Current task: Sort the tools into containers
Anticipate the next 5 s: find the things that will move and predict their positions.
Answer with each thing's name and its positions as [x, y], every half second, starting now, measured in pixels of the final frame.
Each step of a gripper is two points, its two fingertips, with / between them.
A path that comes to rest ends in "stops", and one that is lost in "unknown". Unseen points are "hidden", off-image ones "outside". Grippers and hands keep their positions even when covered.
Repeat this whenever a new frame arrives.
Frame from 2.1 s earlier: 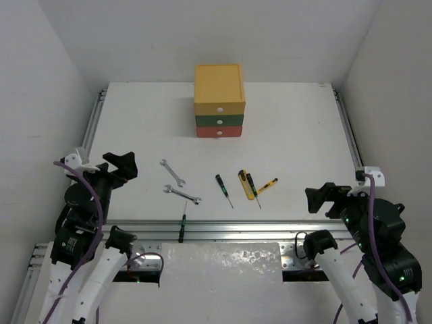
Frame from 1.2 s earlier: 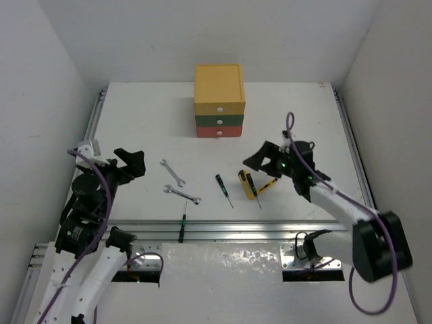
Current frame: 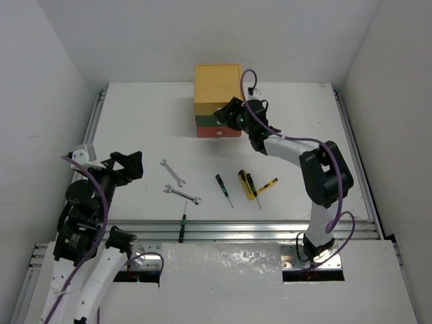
yellow drawer: [219, 109] [219, 109] [219, 111] [219, 116] stops
large yellow utility knife: [246, 185] [246, 185] [246, 185] [246, 185] [246, 185] [246, 185] [246, 185] [244, 186] [238, 177] [224, 142] [212, 95]
robot's right gripper: [215, 113]/[224, 117] [216, 107]/[221, 110] [218, 109]/[220, 110] [218, 123]/[220, 124] [218, 131]/[233, 136] [248, 163]/[266, 166] [241, 180]/[250, 178] [241, 188]/[248, 186] [239, 187]/[242, 186] [221, 145]/[224, 143] [215, 103]/[218, 99]

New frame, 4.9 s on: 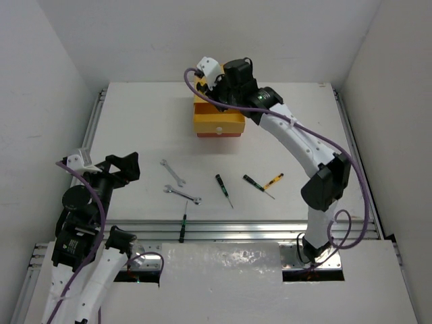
slim yellow utility knife: [273, 181] [273, 181] [273, 181] [273, 181] [275, 181] [277, 172] [257, 134] [235, 108] [221, 109] [220, 117] [220, 117]
robot's right gripper: [211, 99]/[214, 96] [215, 109]/[226, 96] [277, 156]/[298, 159] [274, 172]/[287, 179] [276, 177]/[281, 180] [280, 171]/[281, 173] [262, 119]/[264, 120] [230, 92]/[232, 93] [224, 99]/[228, 103] [228, 105]/[228, 105] [227, 144]/[227, 144]

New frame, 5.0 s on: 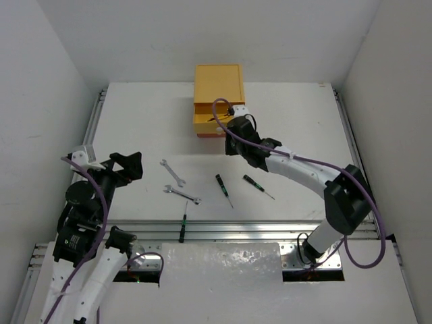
yellow drawer: [219, 119] [219, 115] [219, 110] stops
green drawer: hidden hidden [219, 121] [218, 120] [218, 119] [218, 119] [218, 119] [218, 120] [220, 126] [221, 130] [221, 130]
robot's right gripper: [227, 144]/[227, 144] [219, 125]/[219, 125] [224, 112]/[224, 112] [221, 119]/[225, 119] [215, 124]/[225, 124] [216, 121]/[223, 121] [217, 118]/[221, 118] [217, 119]/[220, 119] [220, 136]/[224, 137] [211, 165]/[223, 163] [221, 188]/[224, 186]

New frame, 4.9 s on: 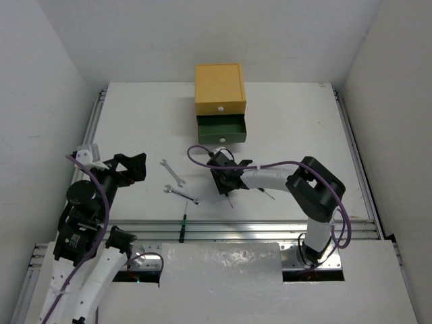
black and green screwdriver: [223, 190] [222, 198] hidden hidden hidden hidden hidden hidden hidden hidden hidden
black and green screwdriver: [183, 223] [183, 223] [183, 223] [183, 223] [183, 223] [183, 223] [186, 224] [197, 214] [208, 112] [214, 100] [214, 121]
robot's left gripper: [120, 158]/[144, 154] [120, 158]/[144, 154] [122, 157]/[147, 153] [143, 159]/[167, 155] [176, 180]/[198, 181] [183, 207]/[197, 208] [187, 207]/[190, 208] [198, 198]/[198, 198] [194, 91]/[194, 91] [198, 82]/[198, 82] [206, 93]/[208, 91]
robot's right gripper: [222, 189]/[228, 186] [220, 195]/[220, 195] [213, 140]/[213, 140] [222, 123]/[225, 112] [228, 132]/[243, 113] [241, 179]/[258, 165] [241, 186]/[256, 173] [244, 184]/[262, 174] [252, 179]/[272, 170] [253, 179]/[274, 171] [252, 183]/[272, 174]

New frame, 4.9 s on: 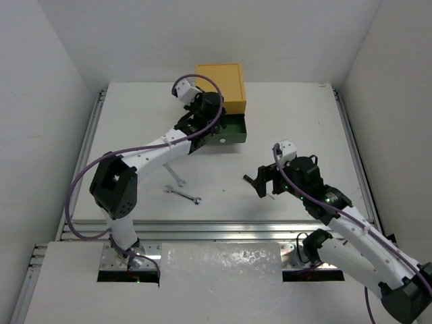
black and green screwdriver: [215, 120] [210, 127] [209, 130] [209, 130] [209, 130] [209, 130] [209, 130] [209, 130] hidden hidden hidden
black and green screwdriver: [258, 186] [258, 186] [258, 186] [255, 186] [237, 161] [210, 122] [207, 122] [211, 125] hidden hidden hidden
robot's left gripper: [205, 92]/[207, 91] [202, 101]/[221, 87] [141, 113]/[163, 101] [168, 126]/[193, 118] [156, 137]/[181, 132] [144, 166]/[169, 165] stops
robot's right gripper: [252, 182]/[273, 173] [252, 186]/[266, 180] [249, 184]/[258, 180] [252, 183]/[252, 183] [234, 154]/[234, 154] [204, 121]/[204, 121] [200, 129]/[202, 121] [200, 118]/[201, 115] [199, 126]/[199, 125] [201, 129]/[202, 127] [206, 111]/[210, 105]

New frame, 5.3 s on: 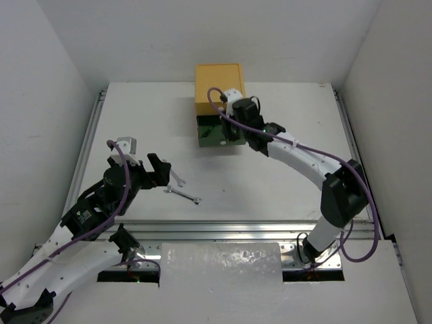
green drawer: [221, 131] [221, 130] [221, 126] [220, 121] stops
robot's right gripper: [222, 131]/[226, 129] [223, 152]/[226, 151] [220, 129]/[222, 129] [221, 122]/[224, 122] [222, 142]/[232, 141] [216, 135]/[227, 135] [218, 132]/[221, 132] [217, 133]/[221, 133] [217, 130]/[221, 130] [218, 131]/[221, 131] [217, 147]/[220, 147]

